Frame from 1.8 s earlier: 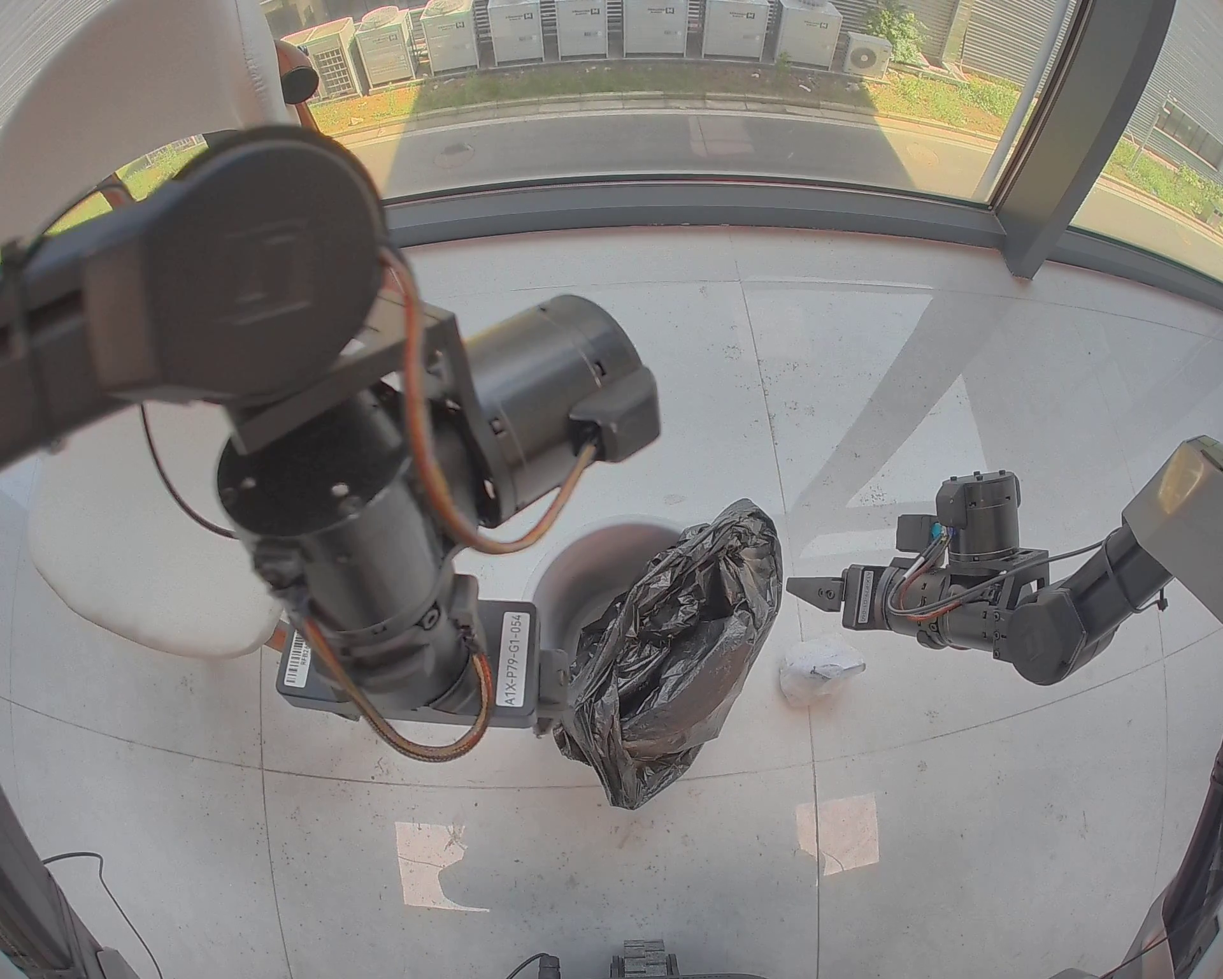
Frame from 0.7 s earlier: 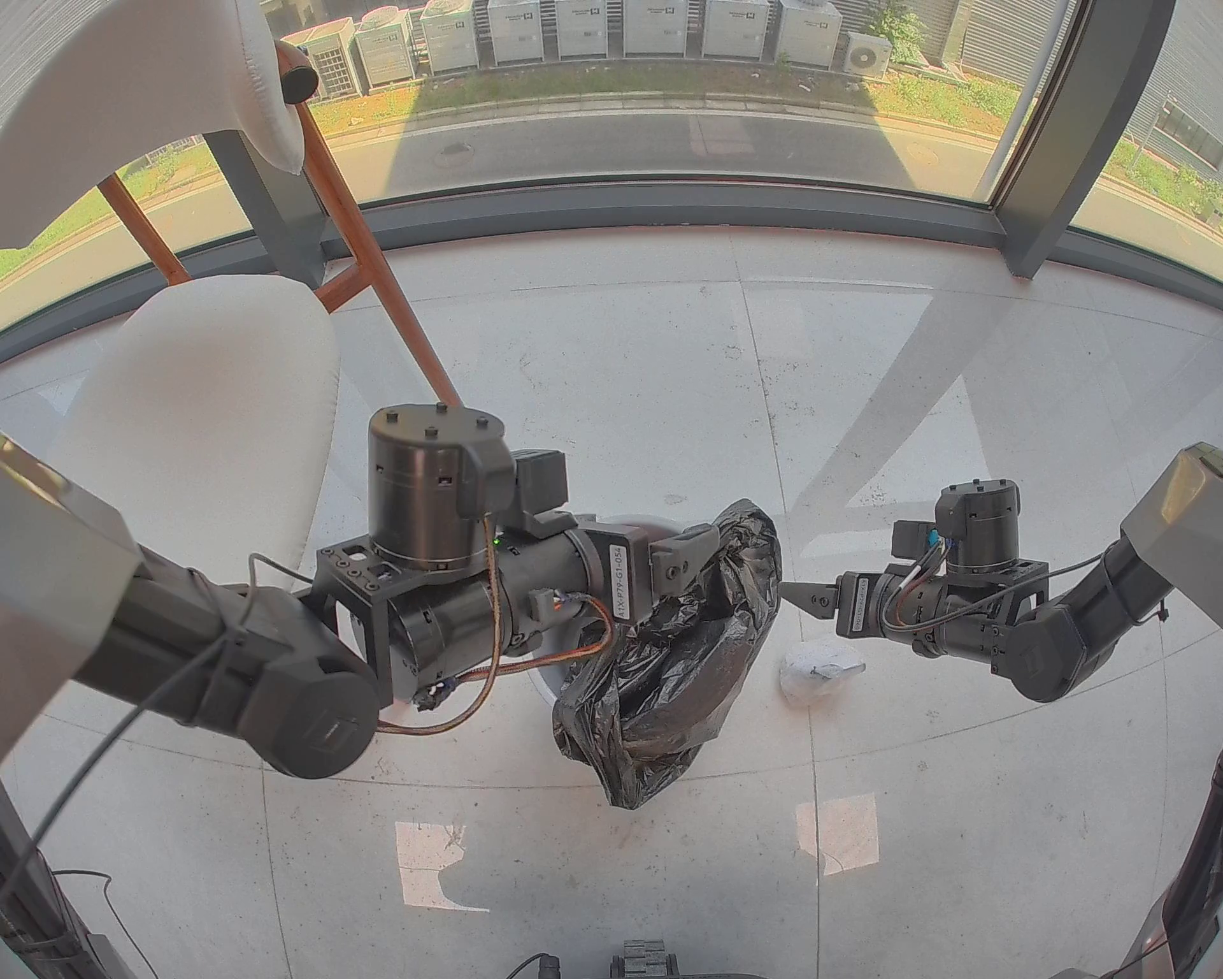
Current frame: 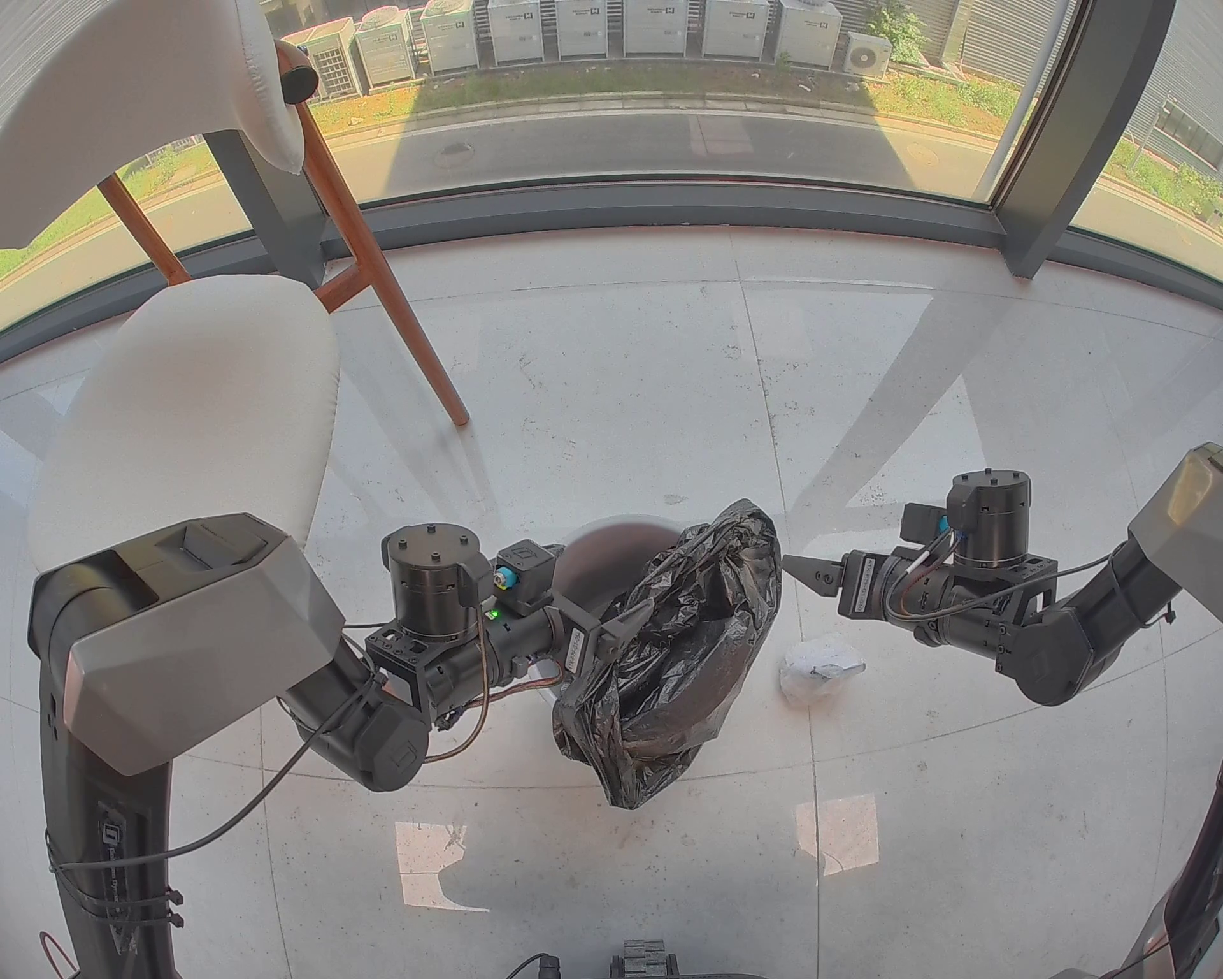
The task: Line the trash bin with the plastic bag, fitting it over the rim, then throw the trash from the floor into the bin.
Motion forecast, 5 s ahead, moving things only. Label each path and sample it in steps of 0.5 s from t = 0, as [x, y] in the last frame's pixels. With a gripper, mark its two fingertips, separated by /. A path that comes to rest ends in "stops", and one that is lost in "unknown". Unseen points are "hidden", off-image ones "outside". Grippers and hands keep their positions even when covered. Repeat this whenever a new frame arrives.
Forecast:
black plastic bag: [671, 652] [671, 652] [671, 652] [671, 652] [664, 649] [643, 625] [624, 620] stops
robot's left gripper: [557, 550]/[642, 599] [561, 554]/[639, 608] [575, 562]/[650, 615] [604, 603]/[626, 620] [605, 600]/[609, 602] [556, 516]/[559, 518] [518, 476]/[524, 479] [454, 478]/[529, 521] [425, 497]/[500, 544] [401, 510]/[481, 558] [437, 555]/[526, 594]
robot's right gripper: [787, 564]/[859, 572] [785, 563]/[858, 571] [786, 561]/[859, 570] [795, 554]/[867, 564] [792, 552]/[864, 561] [790, 555]/[862, 564] [796, 569]/[867, 577] [846, 652]/[916, 655] [894, 724]/[962, 722] [898, 748]/[966, 737] [894, 746]/[963, 733]

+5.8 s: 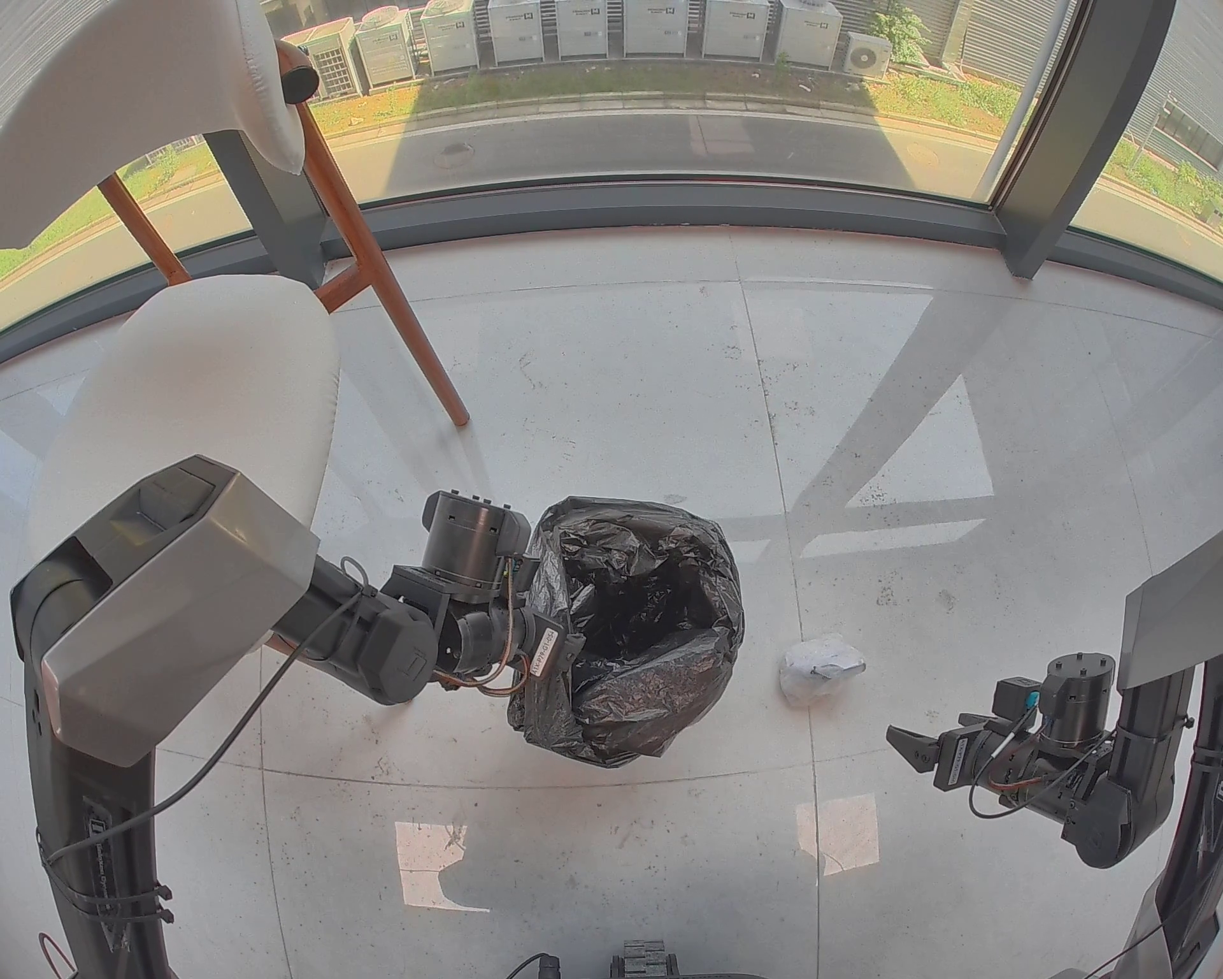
robot's left gripper: [491, 598]/[573, 638] [525, 619]/[529, 621] [481, 593]/[485, 595] [518, 619]/[524, 622] [476, 613]/[564, 653] [515, 632]/[524, 636] [493, 627]/[497, 628] [467, 613]/[474, 616] [421, 571]/[513, 603] [379, 513]/[484, 543] [344, 484]/[456, 509]
robot's right gripper: [892, 736]/[961, 724] [893, 735]/[961, 724] [894, 732]/[962, 721] [894, 732]/[962, 721] [893, 733]/[962, 722] [896, 731]/[964, 721] [896, 730]/[964, 720] [902, 724]/[970, 714] [921, 720]/[988, 714] [886, 707]/[951, 712] [846, 611]/[902, 655]

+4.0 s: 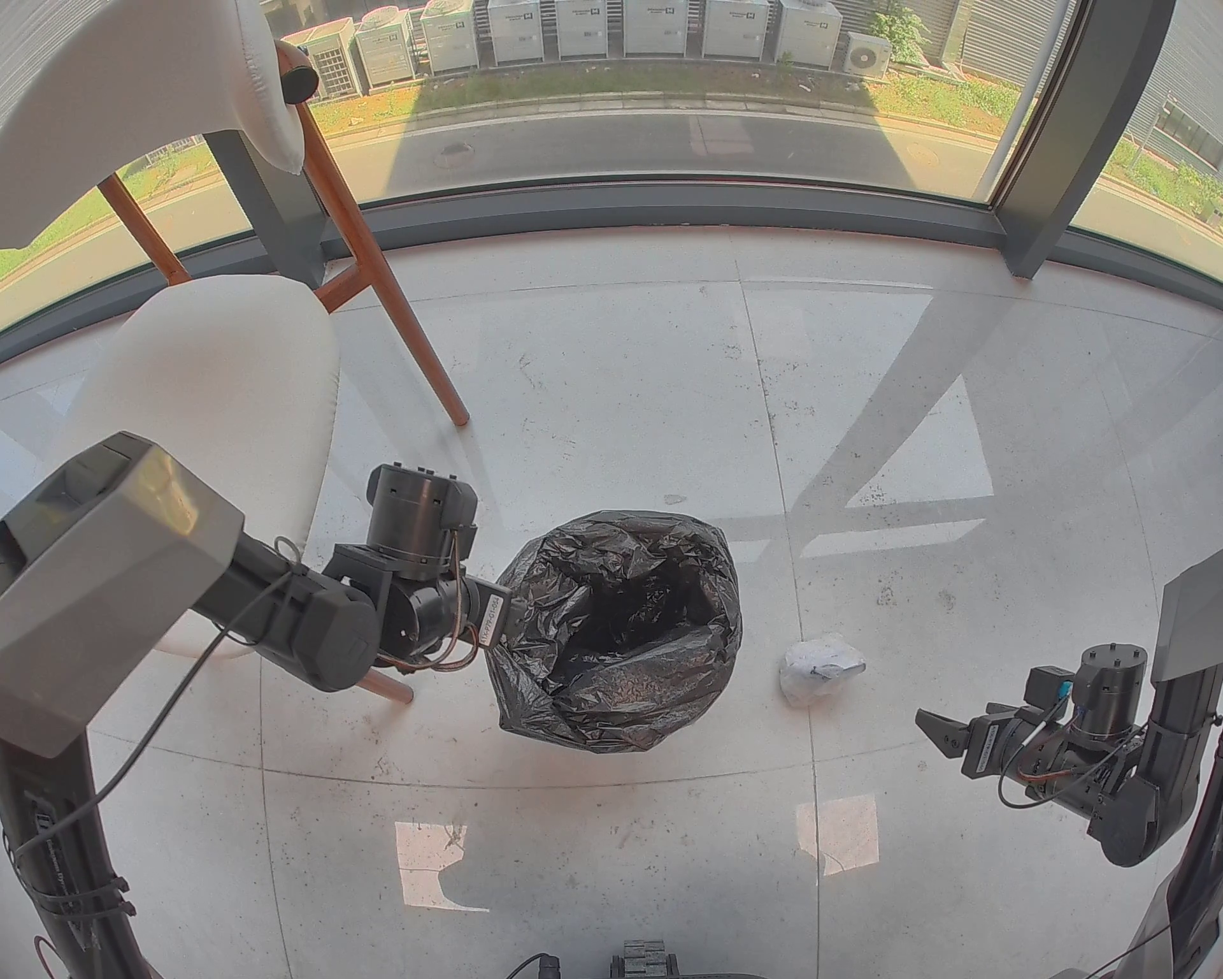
robot's left gripper: [421, 571]/[513, 603] [379, 513]/[484, 543] [344, 484]/[456, 509] [331, 473]/[444, 495] [327, 469]/[441, 489] [328, 469]/[442, 489] [328, 470]/[442, 490] [328, 471]/[442, 491] [331, 473]/[444, 493] stops
robot's right gripper: [921, 720]/[988, 714] [886, 707]/[951, 712] [846, 611]/[902, 655] [823, 613]/[875, 663] [822, 655]/[876, 700] [813, 640]/[867, 684] [829, 726]/[862, 746] [851, 744]/[854, 746] [865, 682]/[868, 682] [819, 610]/[869, 627] [810, 640]/[868, 677]

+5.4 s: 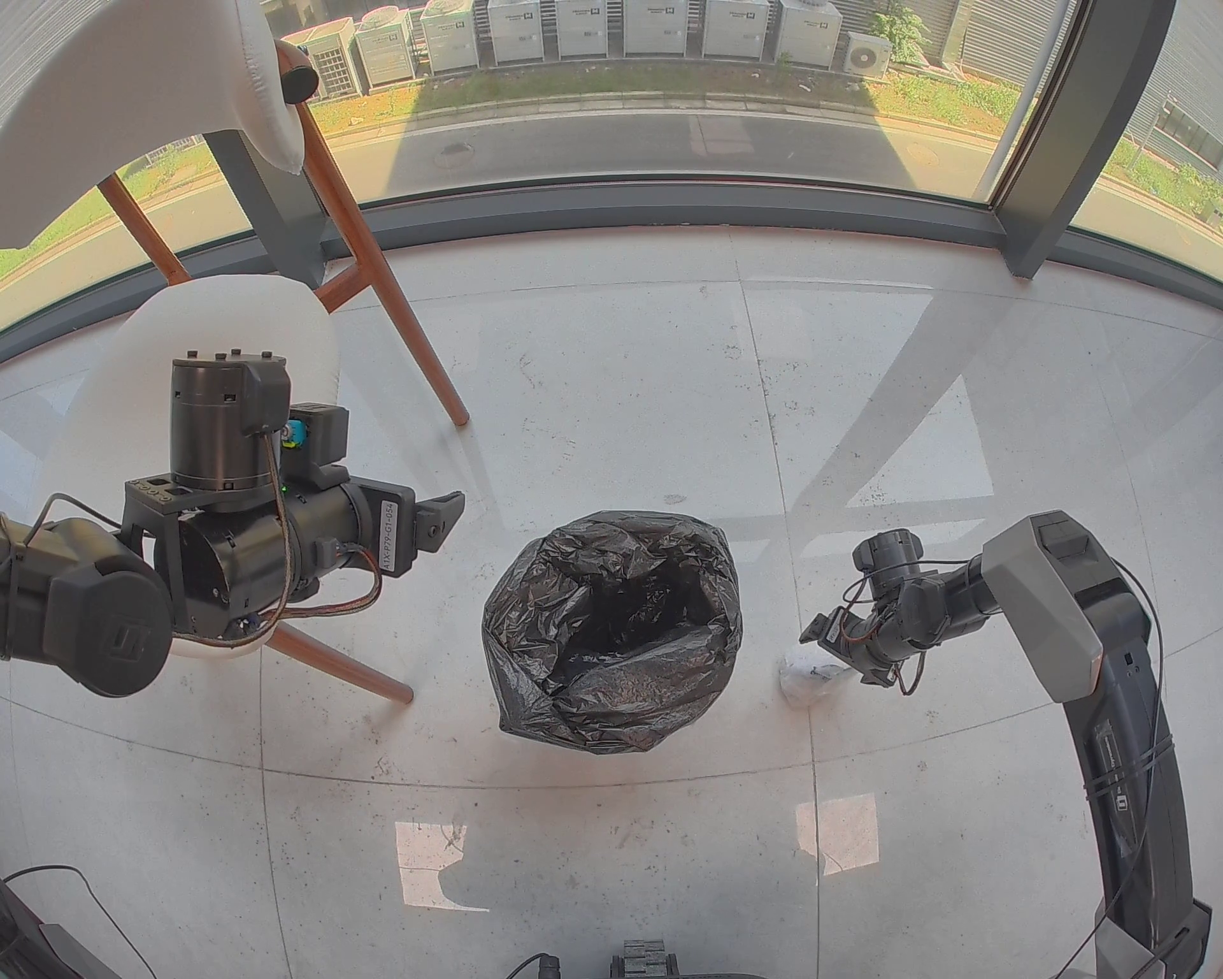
crumpled white trash: [820, 669] [808, 671] [805, 616] [802, 561] [719, 524] [654, 614] [621, 646] stops
robot's left gripper: [339, 479]/[452, 501] [342, 482]/[454, 504] [340, 483]/[452, 504] [295, 474]/[409, 486] [183, 485]/[289, 485] [164, 475]/[267, 470] [154, 489]/[256, 483] [121, 532]/[218, 527] [65, 589]/[154, 588] [29, 626]/[108, 628] [16, 633]/[93, 639]
robot's right gripper: [805, 641]/[862, 678] [832, 665]/[836, 667] [859, 615]/[863, 618] [883, 515]/[889, 519] [765, 515]/[771, 519] [682, 545]/[758, 584] [807, 503]/[907, 561] [1119, 537]/[1178, 589] [1148, 779]/[1204, 741] [1152, 813]/[1216, 778] [1158, 813]/[1222, 774]

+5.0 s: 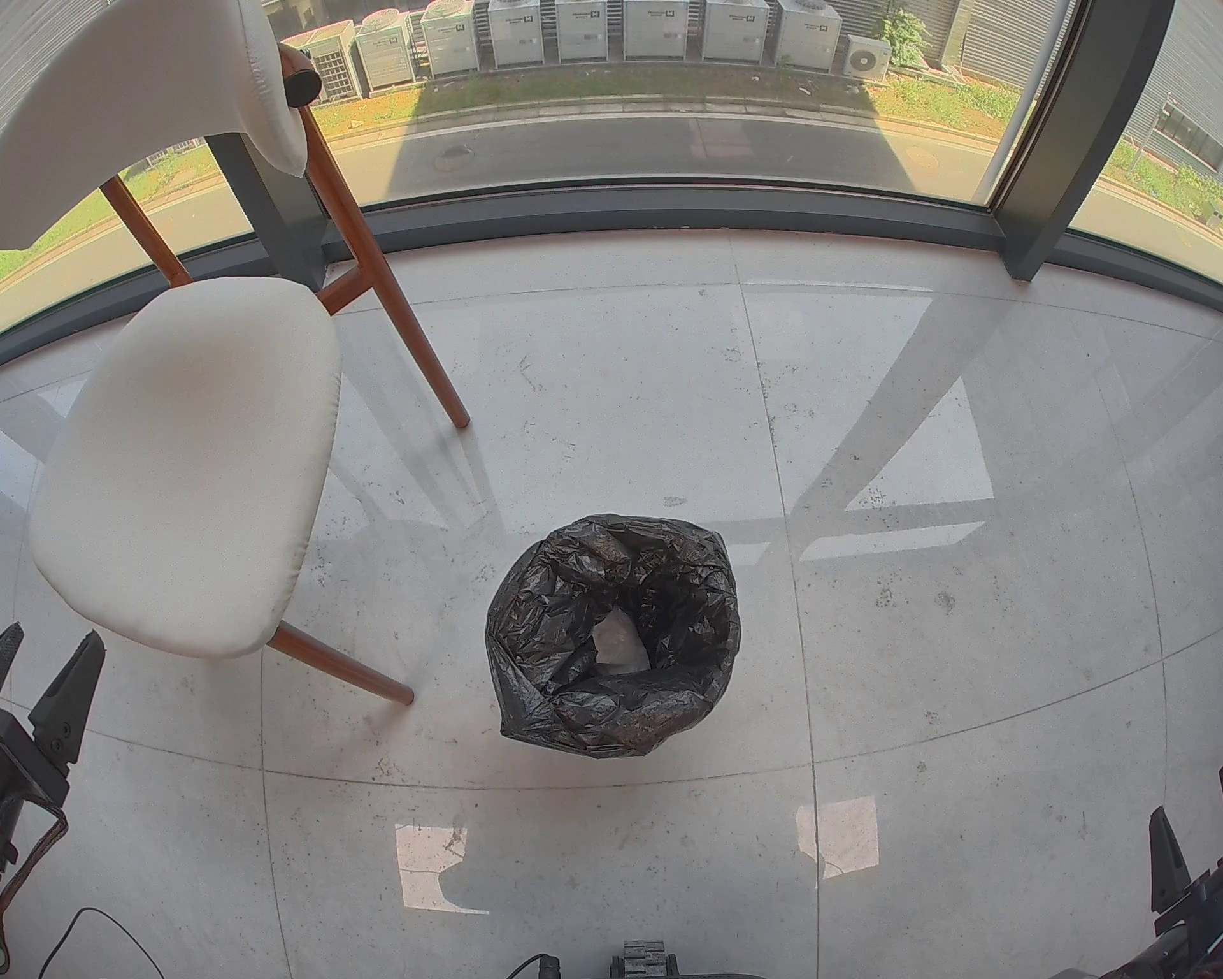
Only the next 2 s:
robot's left gripper: [16, 633]/[93, 639] [11, 638]/[85, 646] [33, 750]/[111, 778] [57, 819]/[137, 851] [59, 822]/[143, 858]

